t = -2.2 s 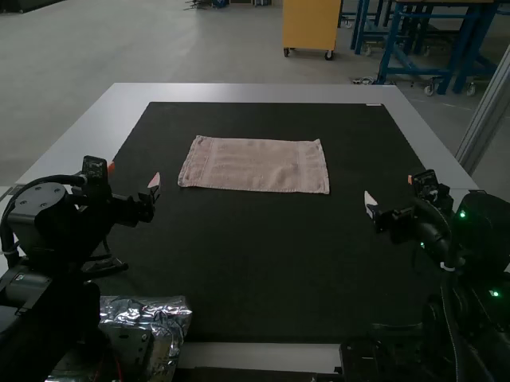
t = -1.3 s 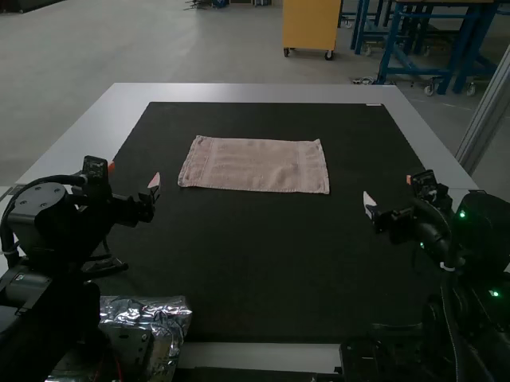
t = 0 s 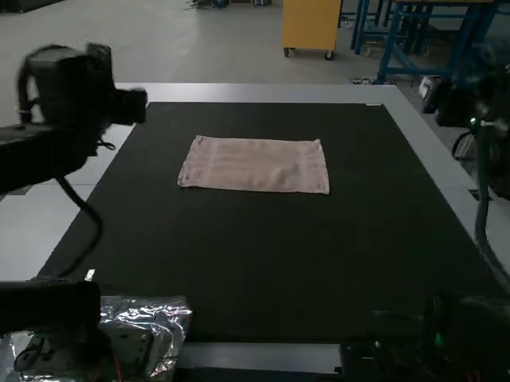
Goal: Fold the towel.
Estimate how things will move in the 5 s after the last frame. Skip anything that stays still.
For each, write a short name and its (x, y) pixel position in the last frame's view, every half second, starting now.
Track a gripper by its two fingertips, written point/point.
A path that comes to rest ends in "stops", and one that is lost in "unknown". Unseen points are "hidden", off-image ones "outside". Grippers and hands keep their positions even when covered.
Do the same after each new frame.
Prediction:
robot's left gripper: (92, 84)/(137, 89) (118, 123)/(157, 124) (132, 153)/(168, 155) (147, 150)/(180, 152) (159, 151)/(189, 152) (164, 152)/(193, 154) (168, 149)/(196, 151) (172, 149)/(199, 151) (193, 152)/(195, 153) (195, 151)/(195, 151) (195, 137)/(195, 137)
robot's right gripper: (427, 83)/(475, 80) (367, 156)/(401, 155) (347, 174)/(378, 174) (330, 163)/(358, 161) (322, 162)/(349, 159) (318, 155)/(344, 153) (309, 156)/(334, 153) (308, 154)/(332, 151) (318, 153)/(318, 153) stops

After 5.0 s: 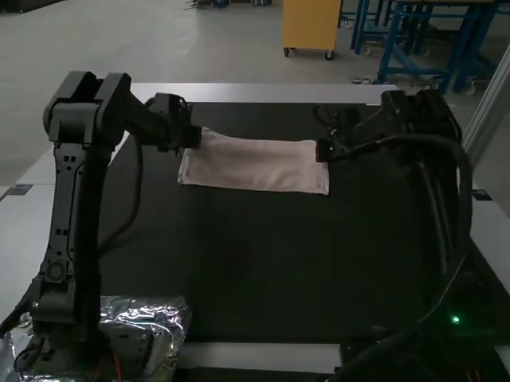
pink towel: (254, 163) (253, 166) (253, 164) (253, 169) (253, 175) (253, 178) (252, 178) (252, 178) (254, 178) (270, 178) (269, 176)
robot's left gripper: (195, 137)/(195, 137) (189, 140)/(189, 140) (184, 136)/(184, 136) (179, 149)/(179, 149) (177, 162)/(177, 162) (157, 170)/(186, 174) (150, 155)/(180, 157) (150, 152)/(180, 153) (149, 147)/(178, 149) (145, 141)/(176, 143) (145, 138)/(176, 140)
robot's right gripper: (320, 152)/(320, 152) (321, 149)/(322, 149) (324, 146)/(324, 146) (325, 153)/(325, 153) (325, 174)/(325, 174) (315, 178)/(339, 178) (307, 174)/(331, 173) (308, 176)/(333, 175) (324, 181)/(324, 181) (354, 166)/(354, 166) (305, 154)/(305, 154)

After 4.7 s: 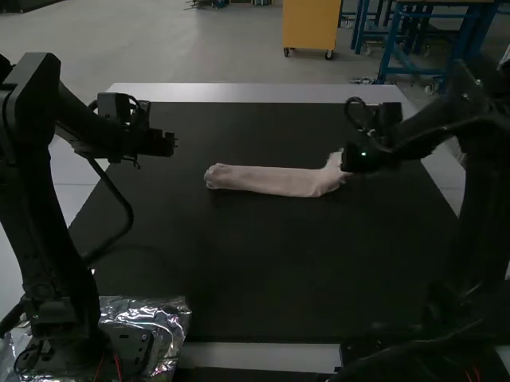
pink towel: (278, 178) (263, 176) (253, 176) (247, 177) stops
robot's left gripper: (145, 139)/(176, 141) (145, 138)/(176, 140) (145, 138)/(175, 140) (145, 142)/(176, 144) (145, 141)/(175, 143) (143, 140)/(174, 142) (143, 140)/(174, 142) (141, 121)/(174, 124) (122, 51)/(163, 57) outside outside
robot's right gripper: (341, 162)/(341, 162) (290, 157)/(290, 157) (253, 161)/(253, 161) (224, 163)/(236, 160) (238, 135)/(238, 135) (247, 166)/(247, 166) (245, 181)/(245, 181) (244, 151)/(249, 151) (280, 35)/(311, 36) outside outside

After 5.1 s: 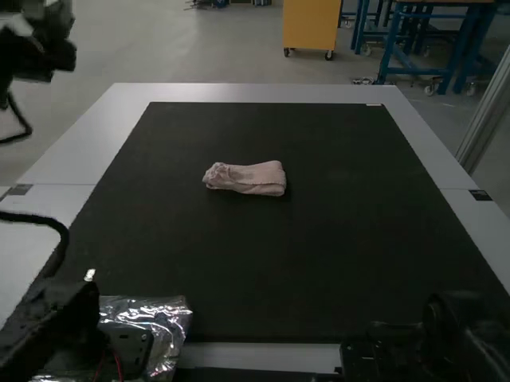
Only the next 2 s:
robot's left gripper: outside outside (67, 114)/(122, 122) (82, 170)/(130, 170) (81, 173)/(128, 172)
robot's right gripper: outside outside (433, 122)/(496, 117) (395, 187)/(441, 178) (390, 193)/(434, 183)

